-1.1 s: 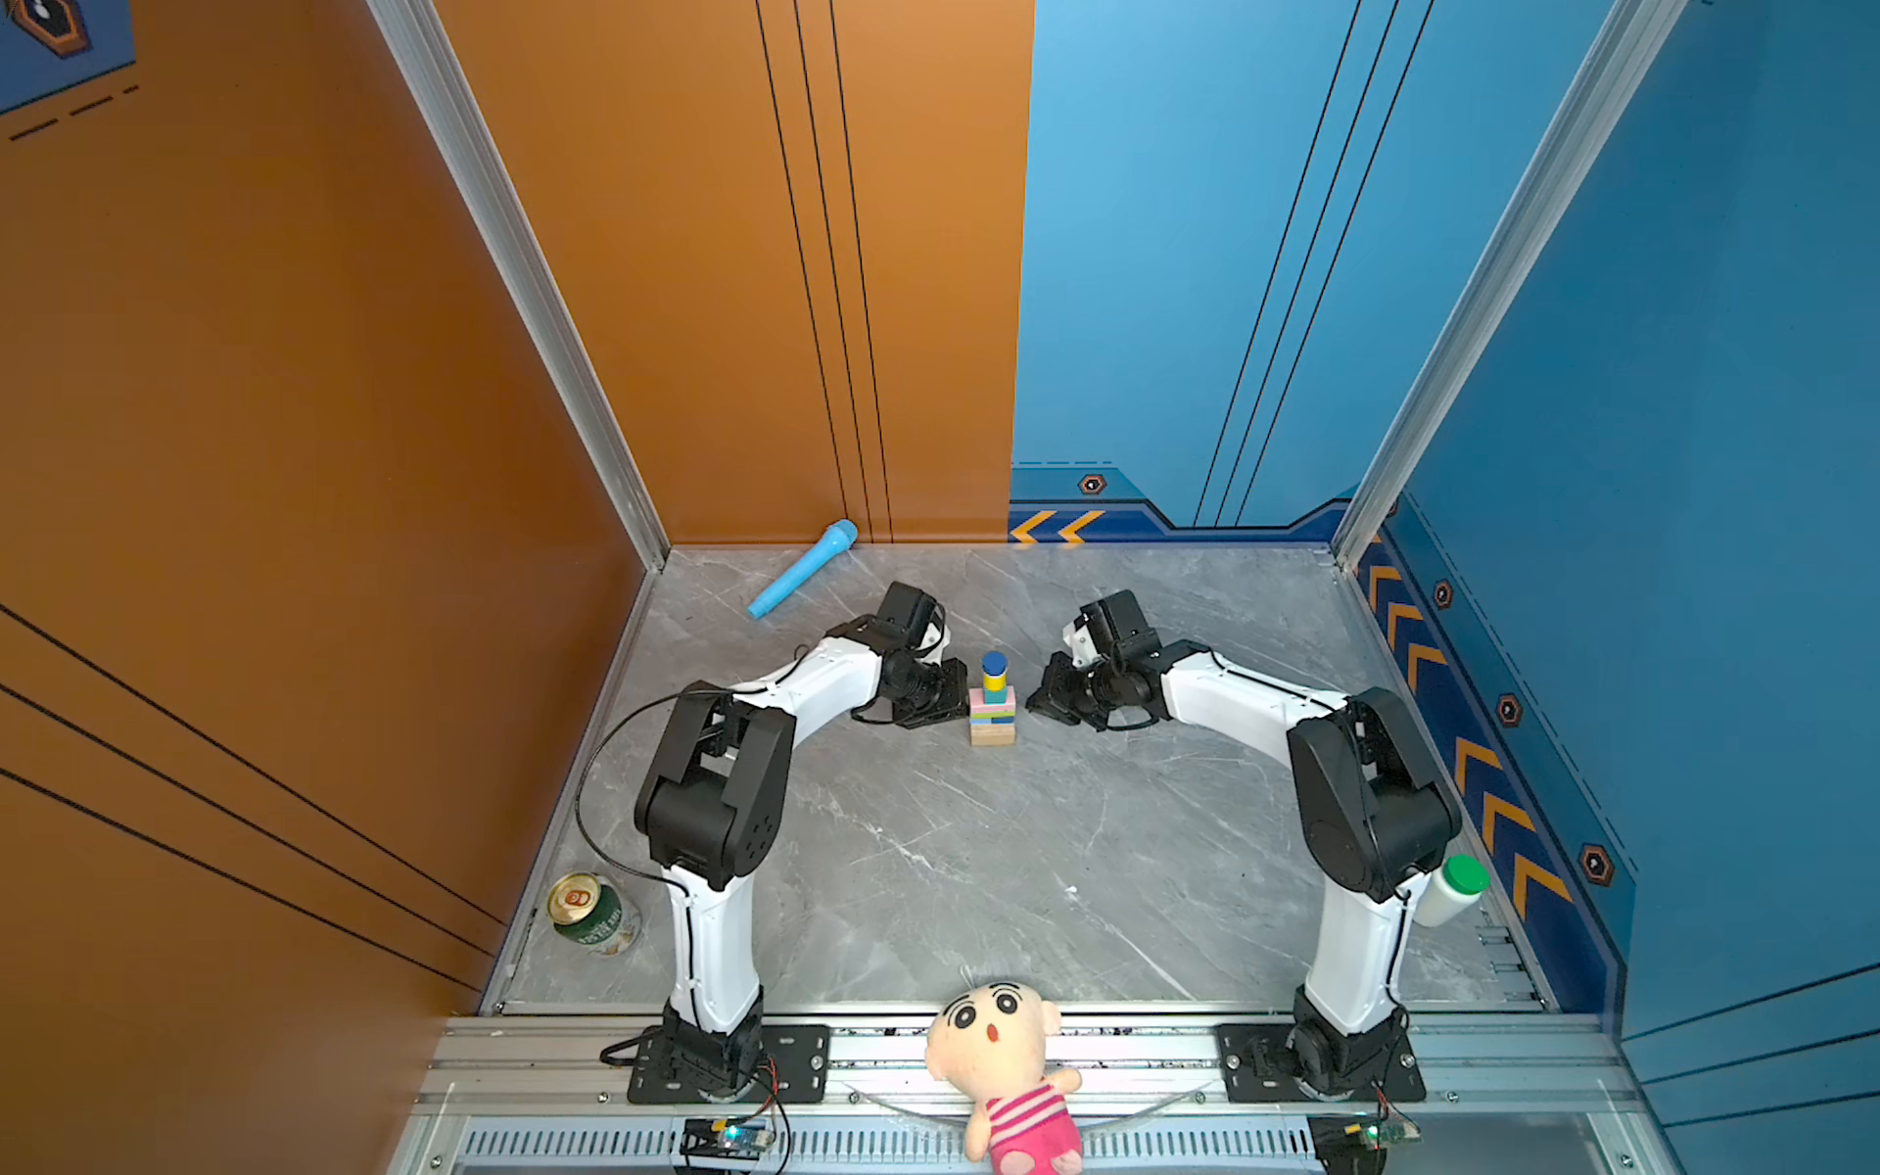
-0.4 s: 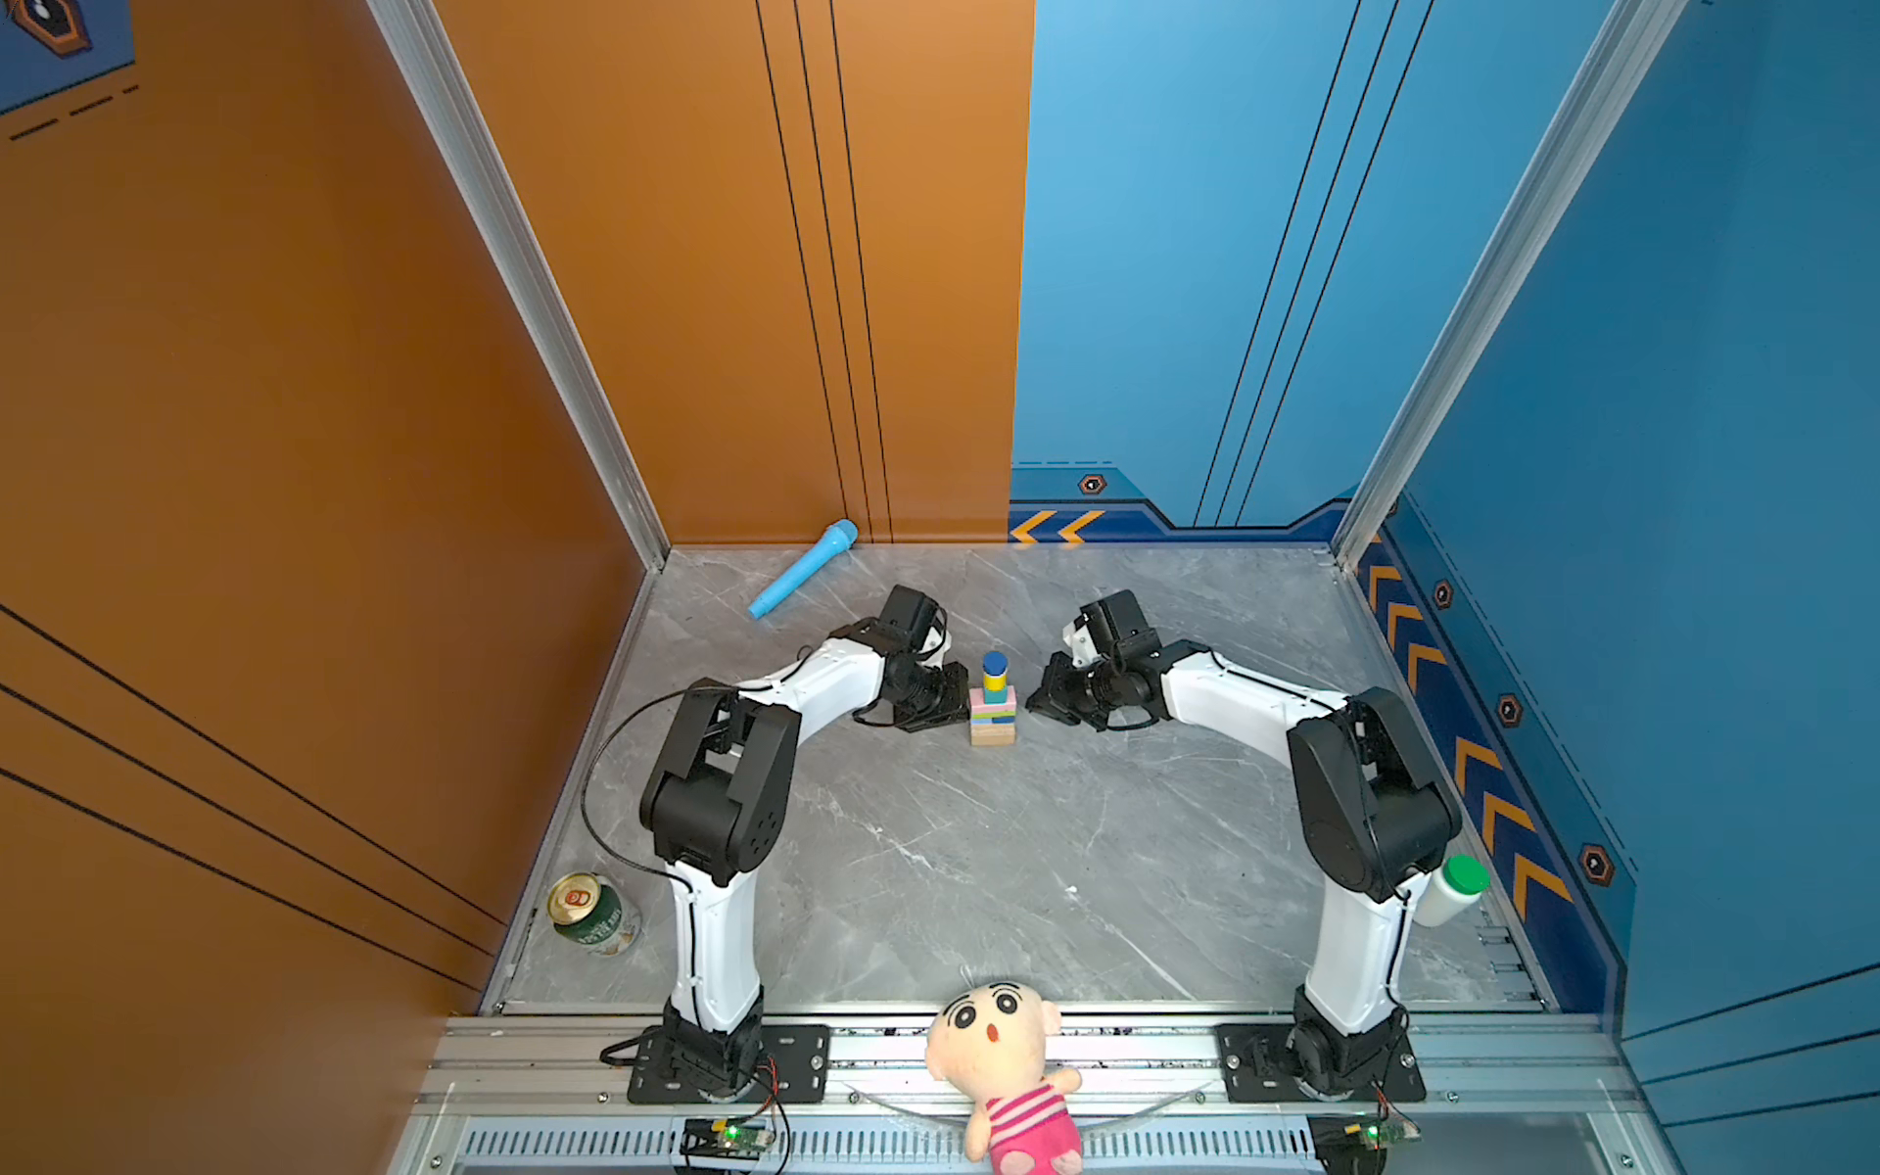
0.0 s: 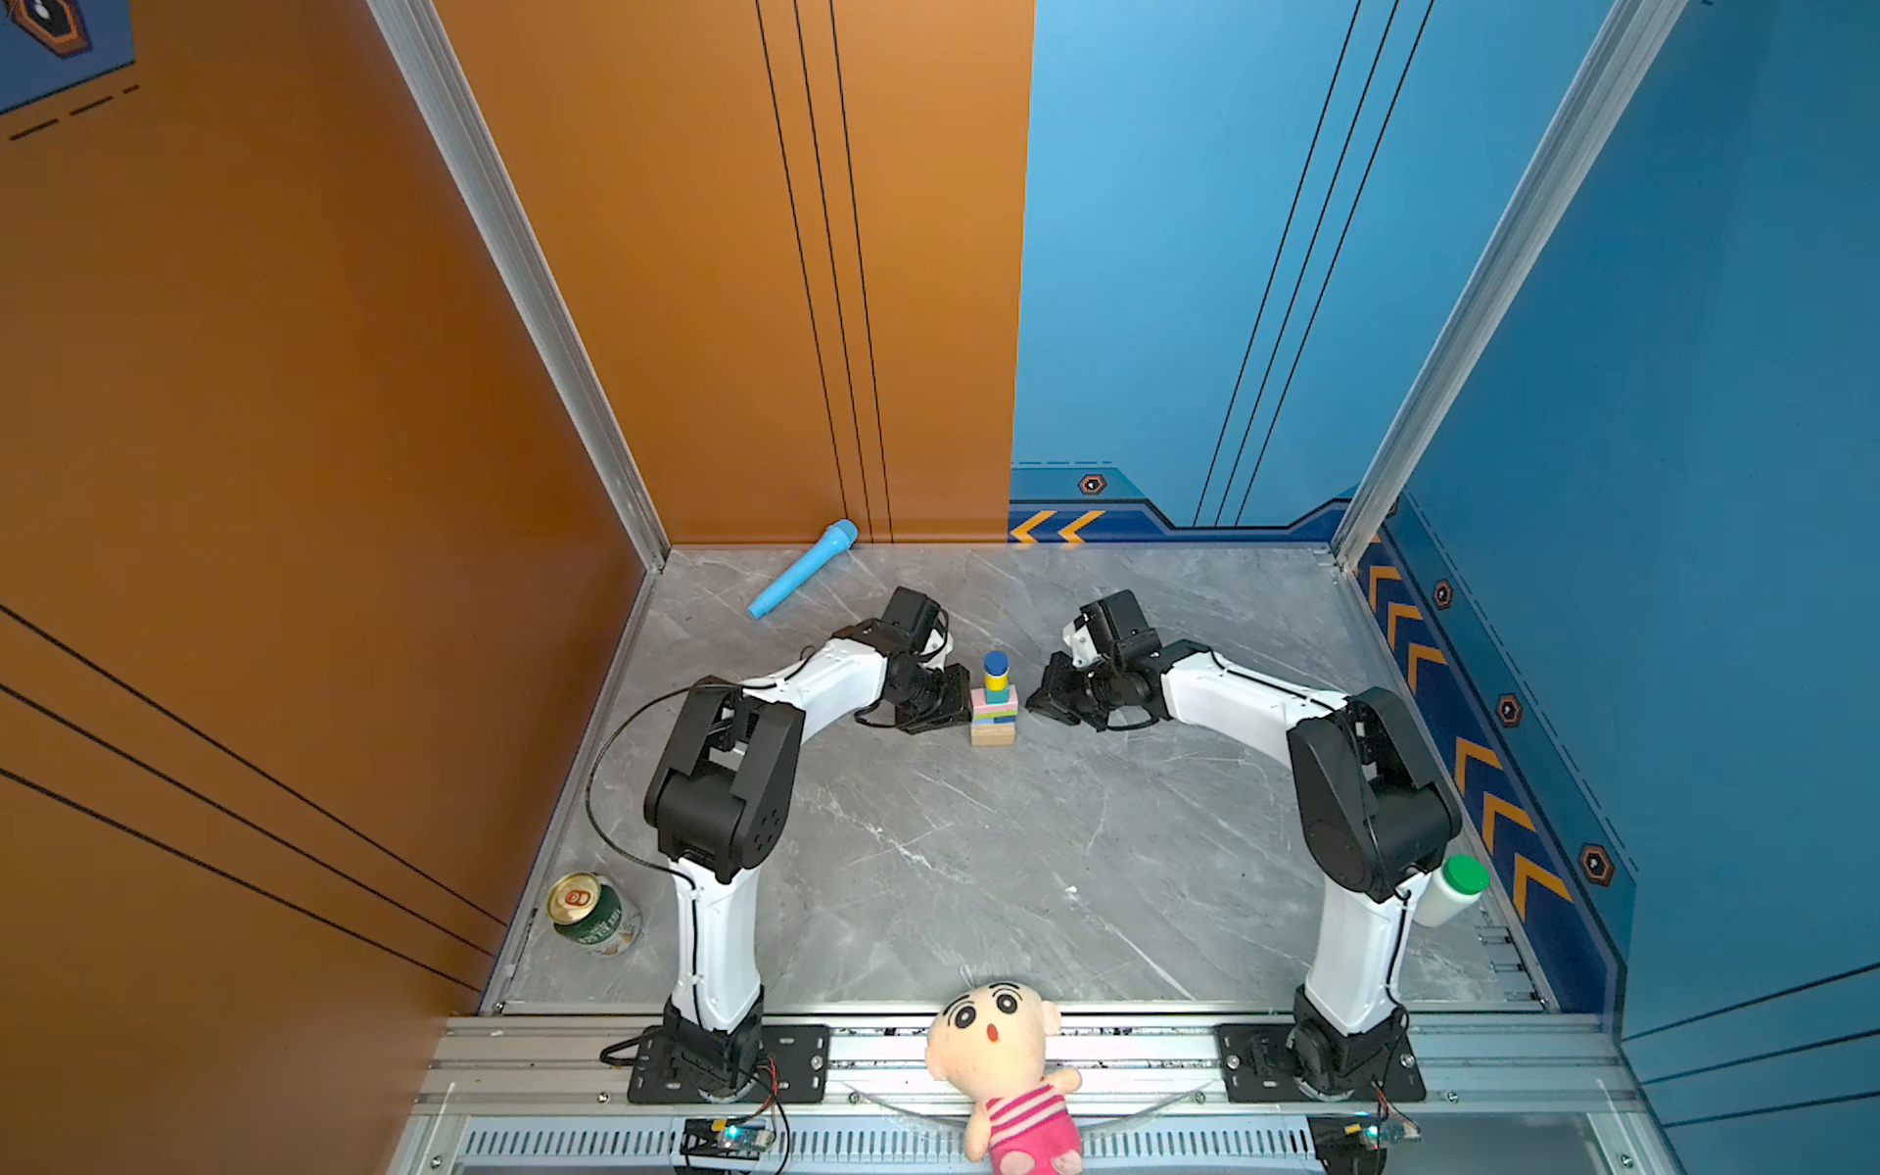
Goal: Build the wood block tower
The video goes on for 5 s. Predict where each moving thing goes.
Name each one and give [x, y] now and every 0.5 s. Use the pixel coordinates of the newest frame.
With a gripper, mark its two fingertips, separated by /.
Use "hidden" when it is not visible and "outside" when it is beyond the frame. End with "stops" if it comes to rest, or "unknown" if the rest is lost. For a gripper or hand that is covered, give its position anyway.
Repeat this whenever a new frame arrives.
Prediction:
robot's left gripper: [971, 719]/[971, 719] [968, 718]/[968, 718] [967, 719]/[968, 719] [966, 718]/[967, 718] [966, 718]/[967, 718] [966, 718]/[967, 718] [966, 719]/[966, 719] [965, 720]/[966, 720] [956, 701]/[956, 701] [887, 666]/[887, 666] [725, 709]/[800, 691]
robot's right gripper: [1028, 704]/[1029, 705] [1027, 705]/[1028, 706] [1025, 707]/[1026, 708] [1023, 706]/[1024, 706] [1021, 706]/[1022, 707] [1020, 707]/[1020, 708] [1020, 707]/[1020, 708] [1020, 708]/[1020, 708] [1031, 701]/[1032, 702] [1114, 669]/[1115, 670] [1219, 662]/[1274, 701]

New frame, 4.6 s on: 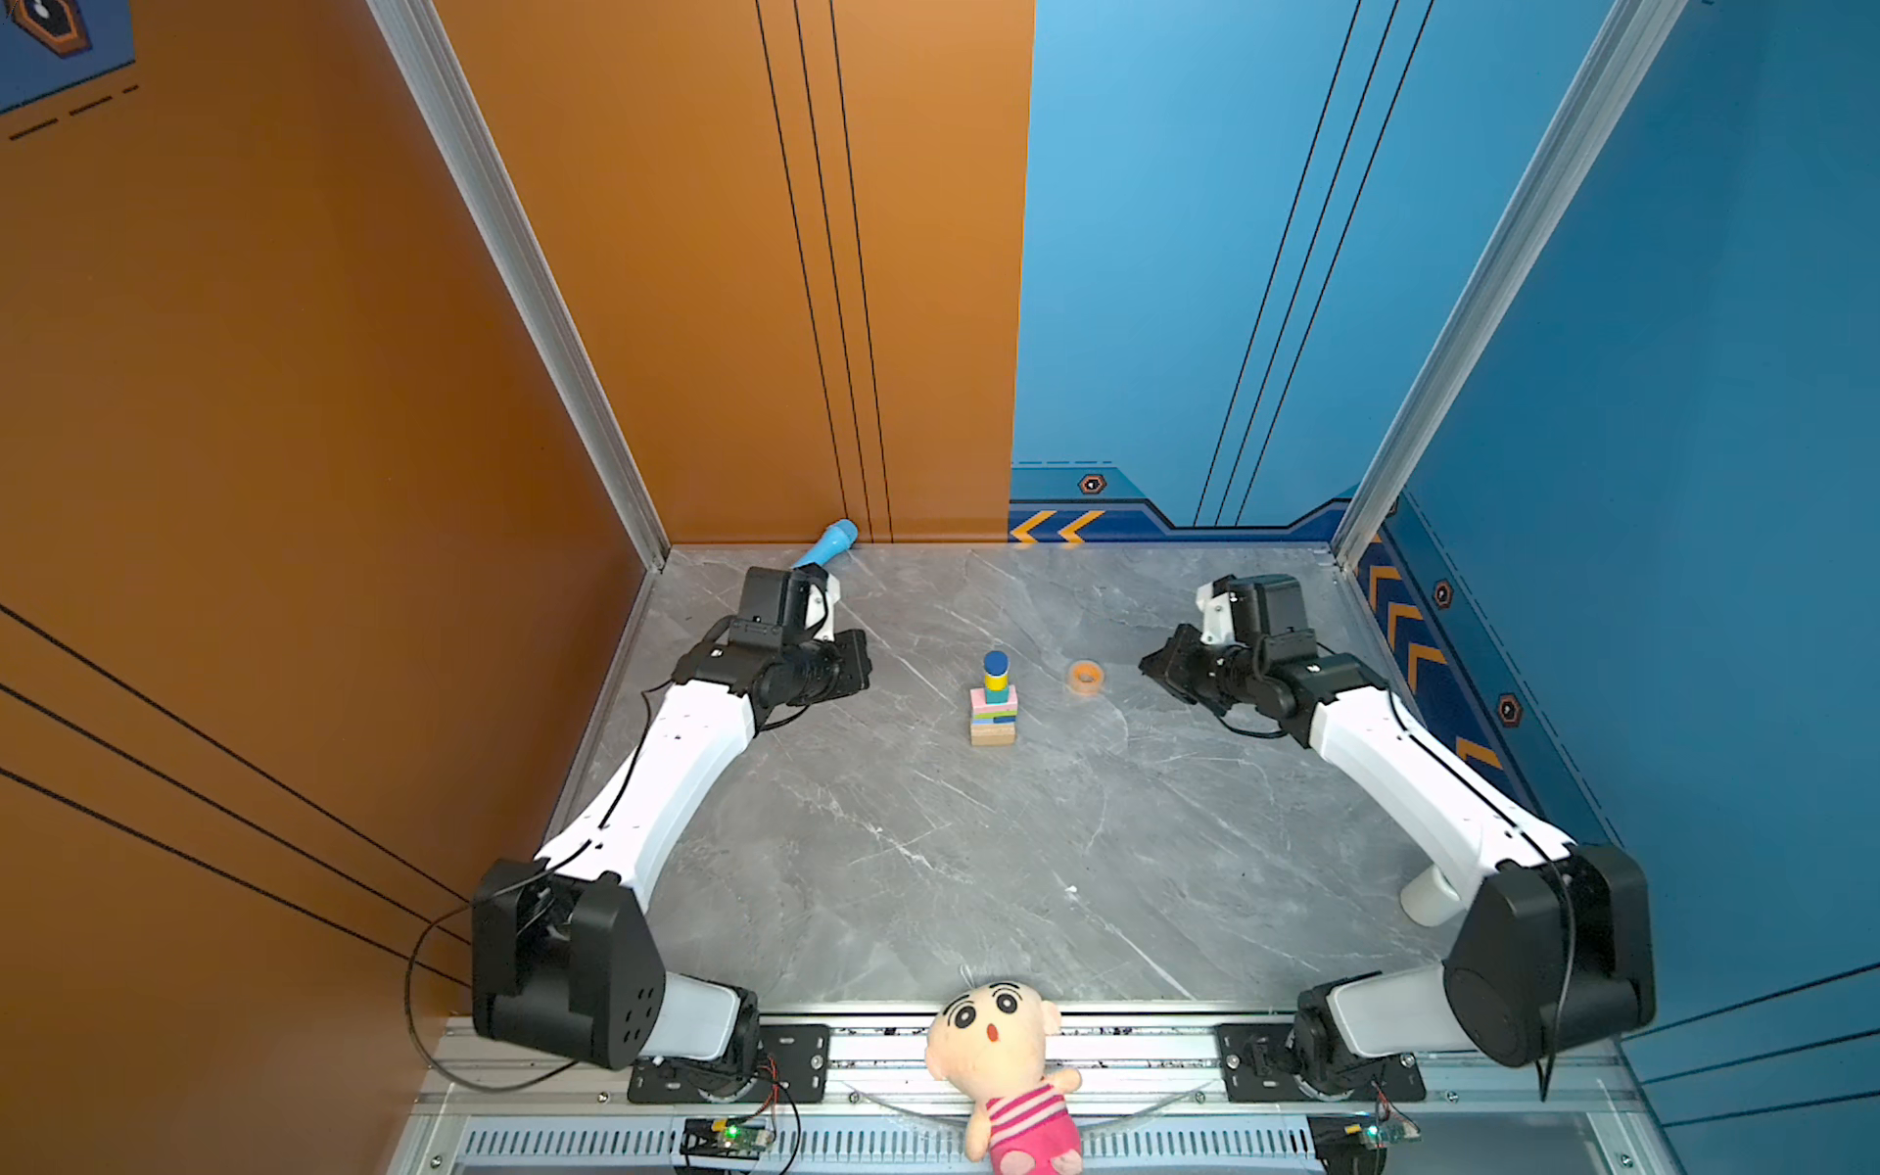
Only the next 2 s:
robot's left gripper: [868, 667]/[868, 667] [702, 725]/[778, 703] [709, 737]/[782, 724] [736, 739]/[806, 735] [736, 703]/[806, 699]
robot's right gripper: [1143, 665]/[1144, 666] [1227, 667]/[1285, 703] [1233, 718]/[1308, 730] [1216, 723]/[1288, 727] [1210, 708]/[1280, 710]

